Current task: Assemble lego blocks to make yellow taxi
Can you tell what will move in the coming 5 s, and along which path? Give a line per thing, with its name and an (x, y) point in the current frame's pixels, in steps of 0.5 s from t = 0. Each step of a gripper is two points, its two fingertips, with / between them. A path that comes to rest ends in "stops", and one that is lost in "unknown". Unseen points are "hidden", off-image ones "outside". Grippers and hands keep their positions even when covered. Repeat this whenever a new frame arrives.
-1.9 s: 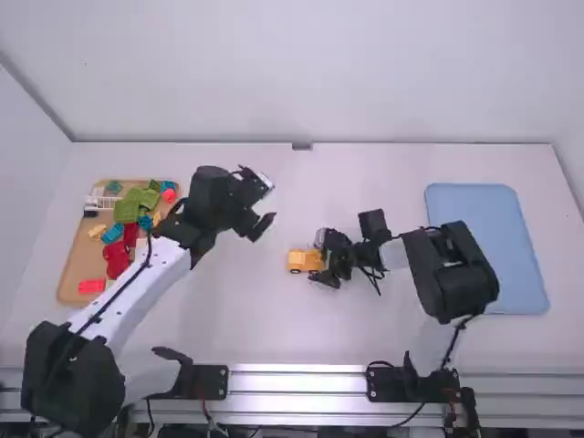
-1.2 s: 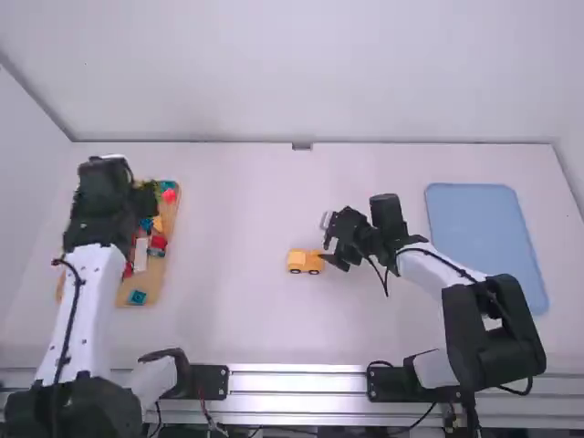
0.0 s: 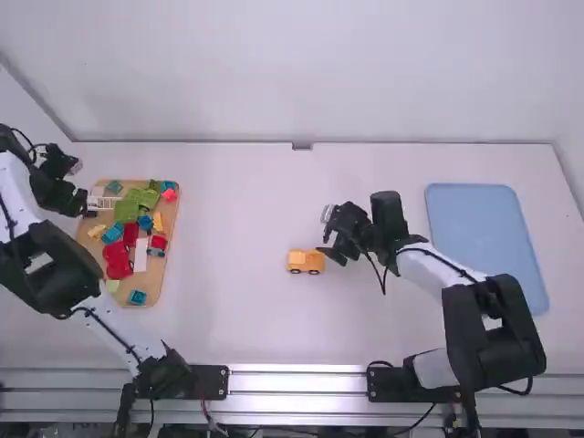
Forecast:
robot's left gripper: (47, 199)/(84, 210) (63, 206)/(87, 219) (79, 219)/(101, 231) (80, 226)/(102, 236) (84, 229)/(105, 238) (81, 230)/(99, 238) (81, 229)/(105, 238) (71, 220)/(92, 225) (80, 224)/(95, 227) (83, 226)/(100, 230) (90, 230)/(101, 232)

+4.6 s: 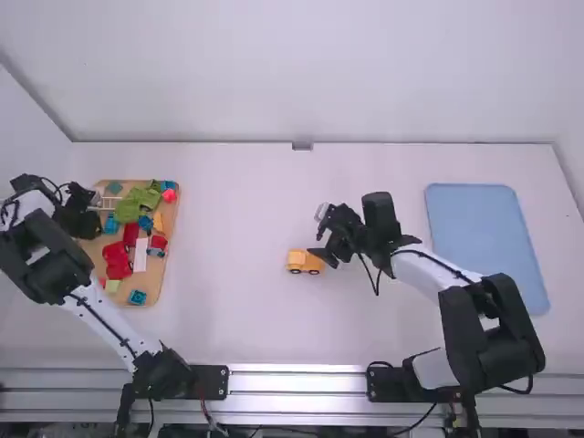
yellow lego block: hidden hidden hidden (116, 190) (180, 224) hidden hidden hidden hidden hidden (296, 219)
robot's left gripper: (83, 227)/(101, 231) (90, 230)/(100, 232) (88, 226)/(95, 227) (108, 177)/(115, 181) (228, 187)/(232, 195) (274, 202)/(278, 209) (282, 201)/(285, 208) (283, 203)/(287, 210) (279, 209)/(296, 241) (282, 196)/(293, 230) (286, 208)/(293, 239)
robot's right gripper: (309, 249)/(323, 216) (309, 249)/(323, 216) (308, 246)/(323, 213) (307, 213)/(331, 187) (320, 187)/(340, 169) (297, 199)/(303, 187) (290, 204)/(294, 199) (285, 205)/(288, 202) (293, 199)/(295, 195) (298, 216)/(299, 209) (298, 224)/(295, 214)

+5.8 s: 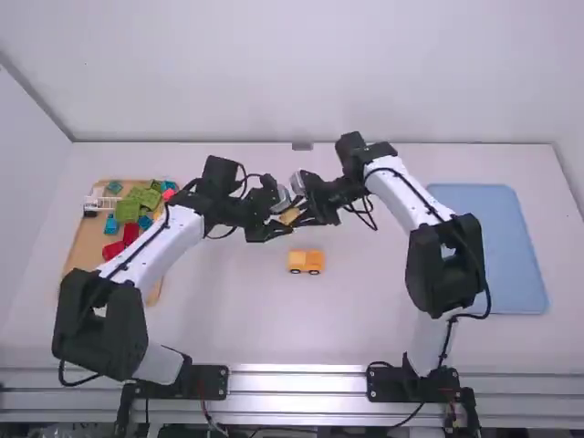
yellow lego block: (290, 216) (292, 216) (295, 216) (312, 225) (339, 239) (350, 252) (351, 263) stops
robot's left gripper: (287, 212)/(292, 230) (289, 216)/(291, 227) (288, 215)/(291, 225) (301, 216)/(304, 227) (329, 241)/(331, 251) (342, 252)/(342, 262) (344, 256)/(344, 271) (344, 236)/(345, 270) (313, 214)/(319, 252) (283, 218)/(295, 255) (285, 220)/(296, 257)
robot's right gripper: (290, 224)/(287, 214) (291, 224)/(288, 212) (309, 224)/(305, 190) (357, 195)/(379, 167) (373, 223)/(414, 210) (386, 236)/(430, 227) (394, 234)/(438, 229) (384, 235)/(427, 223) (354, 248)/(380, 222) (347, 272)/(356, 240) (345, 273)/(345, 249)

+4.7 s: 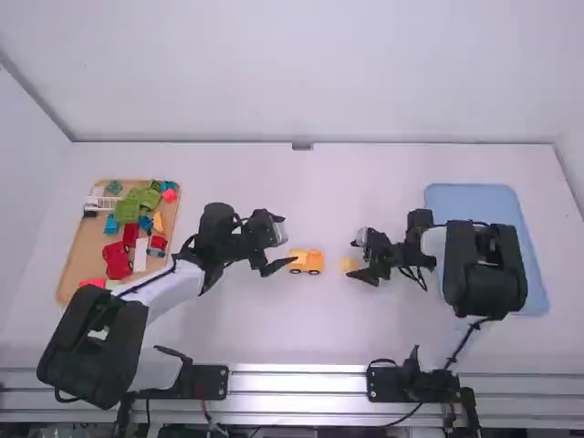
yellow lego block: (350, 265) (351, 263) (343, 256) (329, 245) (321, 252) (317, 256) stops
robot's left gripper: (284, 220)/(296, 257) (284, 221)/(296, 258) (286, 231)/(295, 266) (297, 237)/(299, 271) (304, 243)/(302, 277) (307, 244)/(305, 277) (307, 250)/(306, 275) stops
robot's right gripper: (347, 274)/(350, 245) (345, 269)/(345, 255) (345, 267)/(345, 259) (325, 251)/(324, 241) (317, 257)/(317, 247) (315, 262)/(316, 252) (315, 262)/(316, 252) (314, 261)/(315, 251) (312, 264)/(312, 254) (311, 267)/(311, 251) (315, 268)/(315, 245)

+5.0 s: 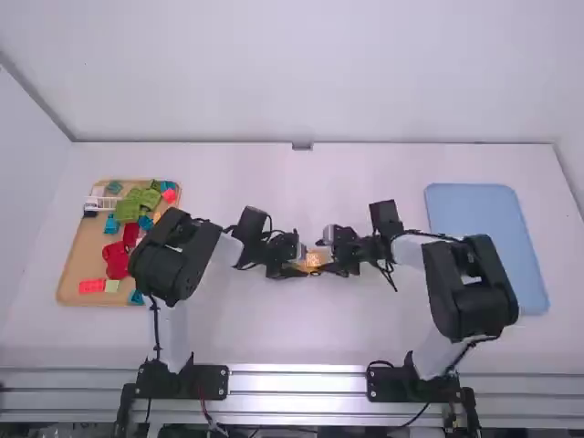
robot's right gripper: (315, 268)/(315, 245) (313, 254)/(313, 254) (311, 255)/(311, 250) (314, 270)/(315, 244) (312, 266)/(313, 251) (312, 263)/(313, 253) (311, 269)/(313, 247) (312, 252)/(312, 252) (306, 253)/(306, 253) (308, 255)/(308, 255) (312, 254)/(312, 254)

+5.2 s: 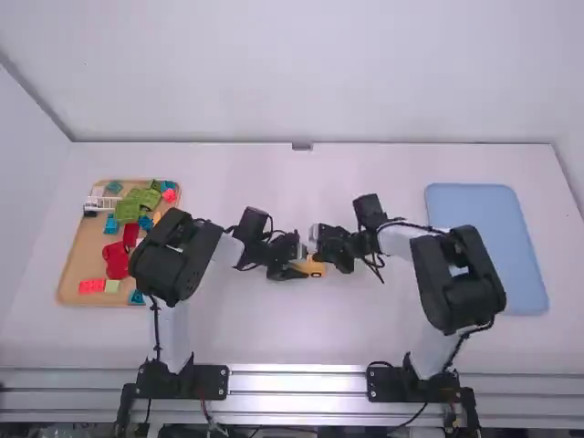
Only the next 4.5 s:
robot's left gripper: (308, 255)/(307, 274) (306, 253)/(305, 272) (307, 251)/(307, 274) (302, 248)/(303, 280) (251, 206)/(270, 235) (161, 187)/(202, 188) (127, 201)/(163, 191) (144, 215)/(165, 208) (152, 224)/(168, 219) (153, 226)/(169, 220)
robot's right gripper: (314, 259)/(314, 259) (308, 258)/(308, 258) (315, 244)/(320, 214) (317, 240)/(328, 206) (314, 227)/(328, 193) (311, 217)/(328, 185) stops

